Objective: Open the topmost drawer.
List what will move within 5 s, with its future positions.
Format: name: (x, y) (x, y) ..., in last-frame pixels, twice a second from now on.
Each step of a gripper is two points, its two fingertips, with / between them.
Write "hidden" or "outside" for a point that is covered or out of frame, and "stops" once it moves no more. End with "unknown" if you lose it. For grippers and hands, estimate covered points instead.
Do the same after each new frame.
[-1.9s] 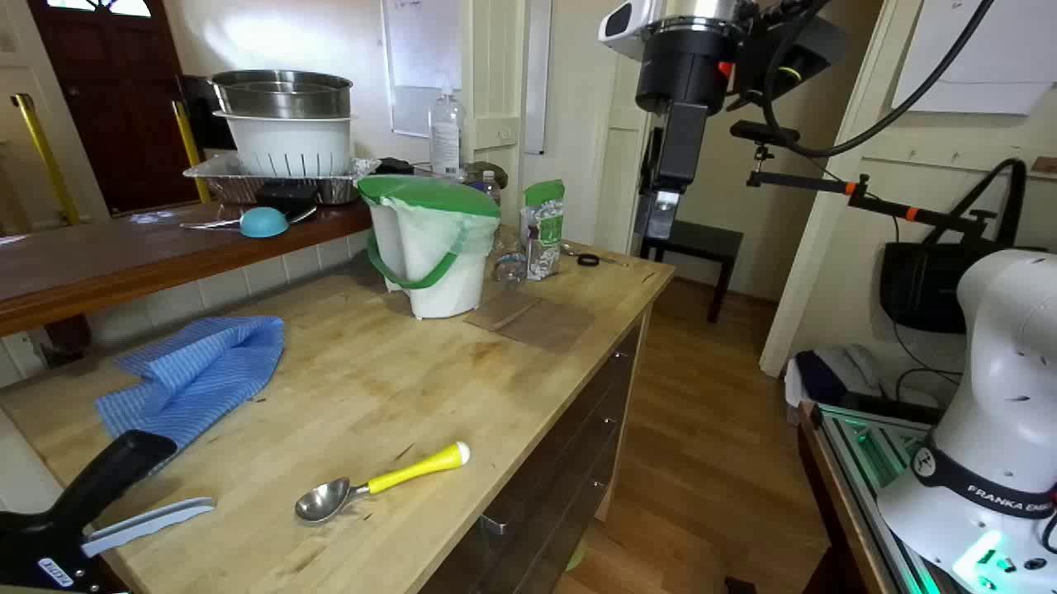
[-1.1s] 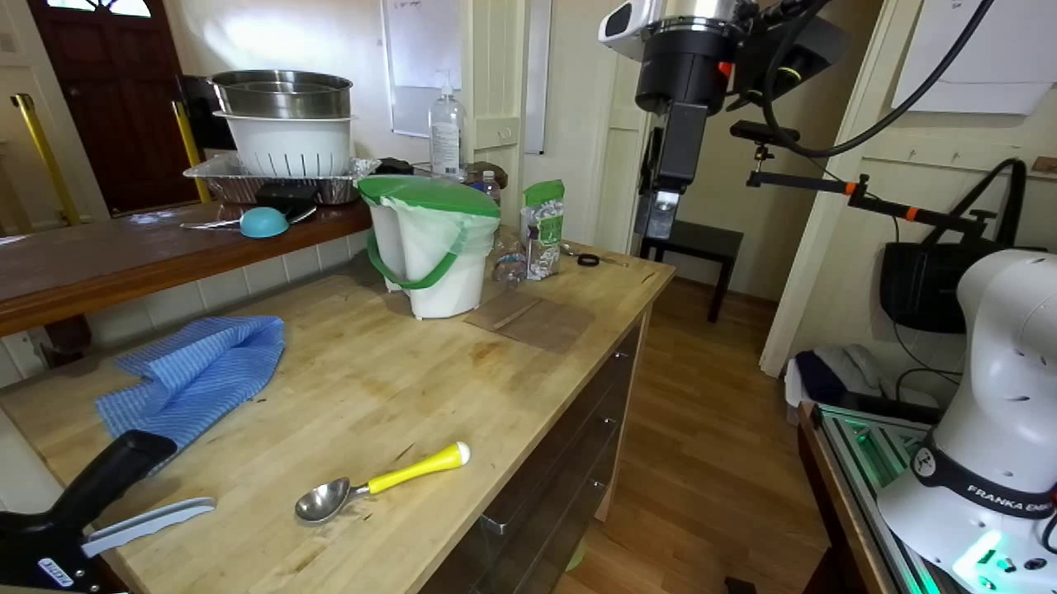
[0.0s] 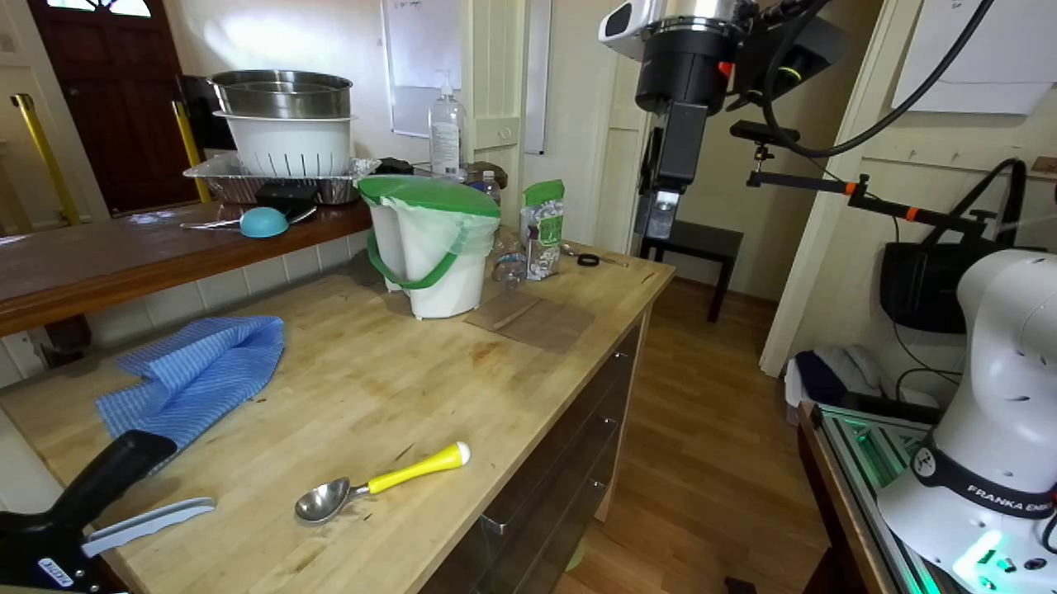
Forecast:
gripper: (643, 233)/(655, 240) (643, 309)/(673, 334) (665, 354)/(710, 386) (667, 357)/(715, 396) (704, 415)/(772, 471) (683, 432)/(747, 478) (669, 433)/(733, 478) (655, 465)/(716, 502) (633, 440)/(684, 482) (623, 440)/(675, 481) (625, 423)/(672, 460)

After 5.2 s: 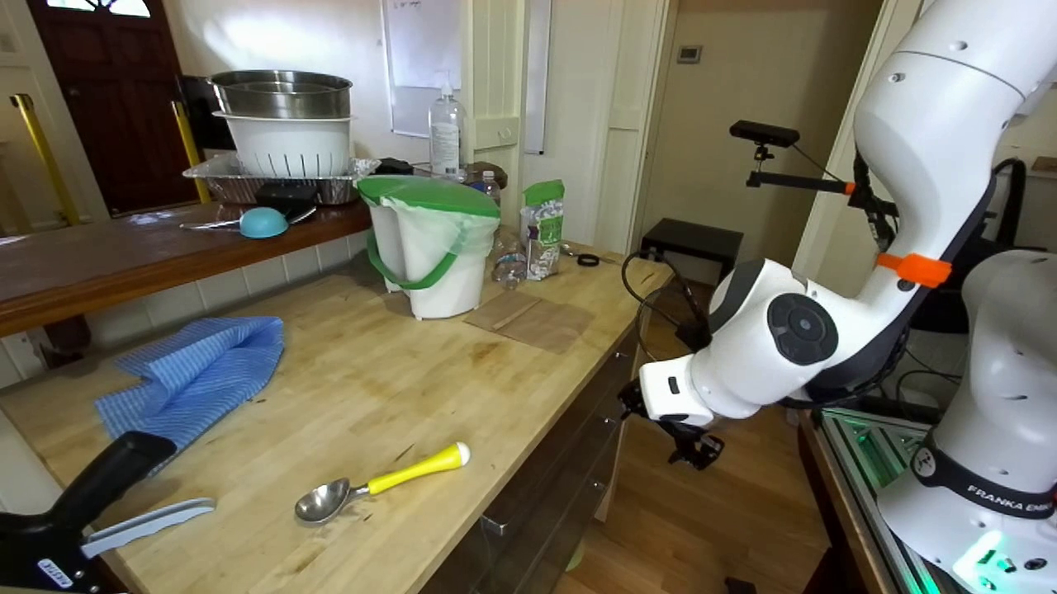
gripper: (625, 417)/(668, 456) (624, 431)/(666, 471) (612, 437)/(656, 473) (599, 454)/(639, 491) (594, 437)/(626, 479) (589, 422)/(619, 463) (588, 423)/(619, 465) (587, 424)/(618, 465) (580, 424)/(609, 466) (577, 431)/(606, 472) (568, 433)/(596, 474)

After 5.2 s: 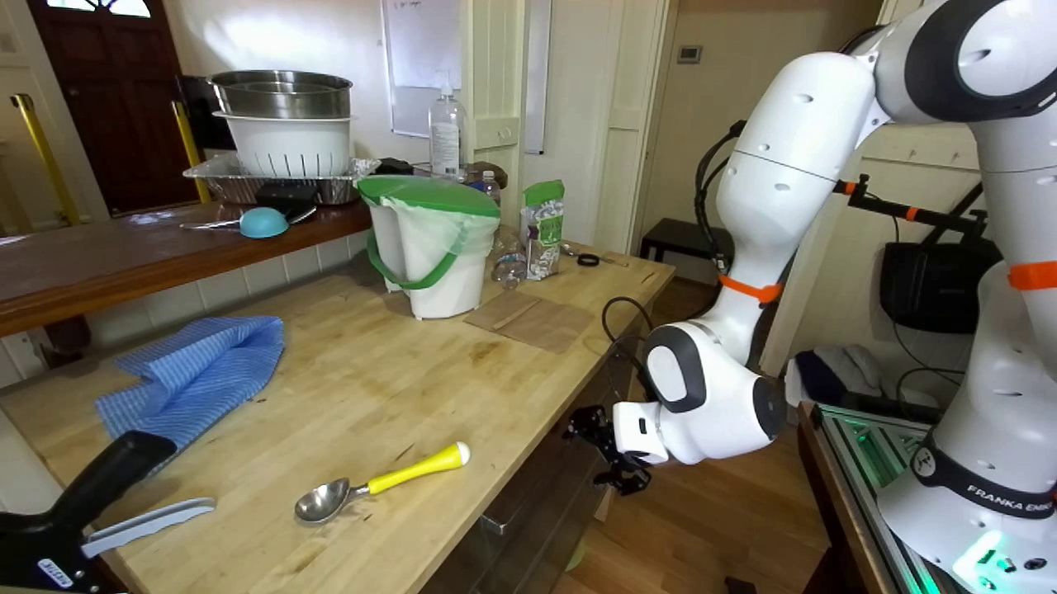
dark drawer with metal handle: (545, 449) (547, 449) (560, 454) (579, 461) (585, 463) (566, 456) (554, 452) (545, 449) stops
gripper: (565, 438)/(594, 478) (566, 440)/(596, 479) (588, 451)/(624, 488) (655, 485)/(699, 523) (659, 470)/(698, 518) (641, 393)/(665, 451) (641, 404)/(668, 456) (629, 416)/(659, 462) (592, 424)/(622, 465) (577, 434)/(606, 473) (587, 444)/(619, 484)

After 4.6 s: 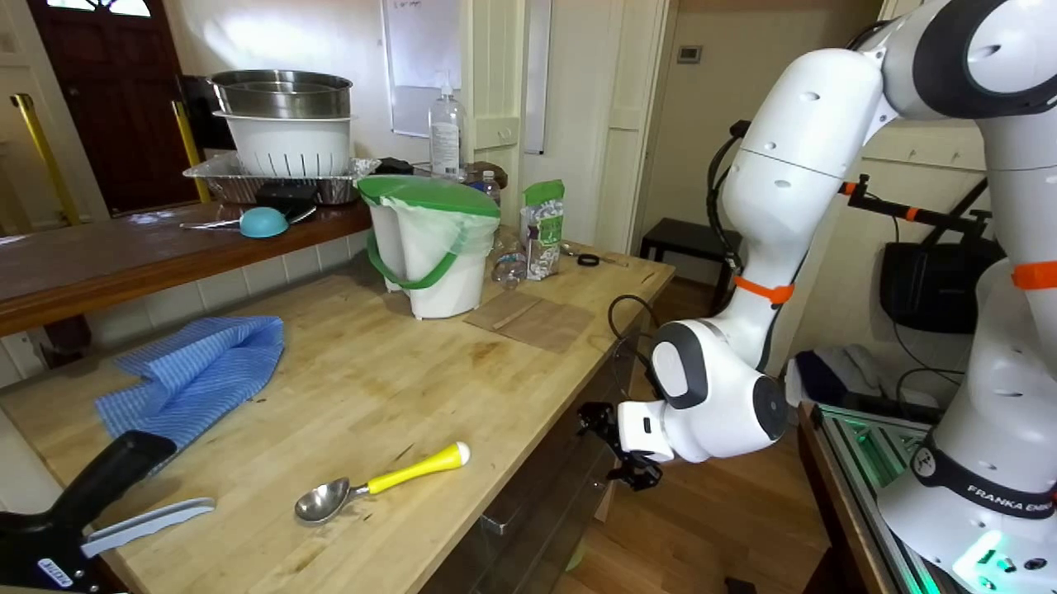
dark drawer with metal handle: (545, 449) (545, 449) (545, 449) (545, 449) (546, 449) (547, 449) (555, 452) (570, 458) (574, 460) (581, 463) (596, 468)
gripper: (577, 435)/(607, 474) (588, 441)/(619, 481) (582, 422)/(611, 463) (576, 419)/(604, 460) (571, 430)/(599, 469) (575, 431)/(606, 469) (593, 441)/(630, 476) (642, 465)/(684, 502) (650, 470)/(693, 507) (655, 473)/(698, 510) (697, 493)/(745, 532)

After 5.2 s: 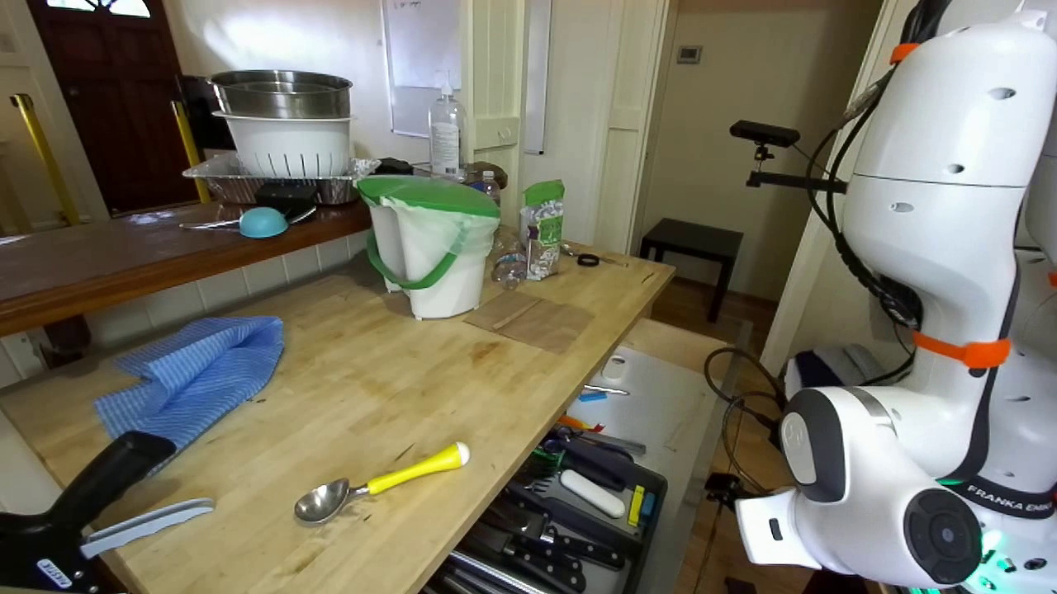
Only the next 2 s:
dark drawer with metal handle: (603, 470) (626, 475) (644, 479) (657, 482) (657, 482)
gripper: (709, 498)/(757, 537) (752, 523)/(807, 569) (798, 474)/(847, 528) (783, 362)/(810, 430) (720, 302)/(726, 362)

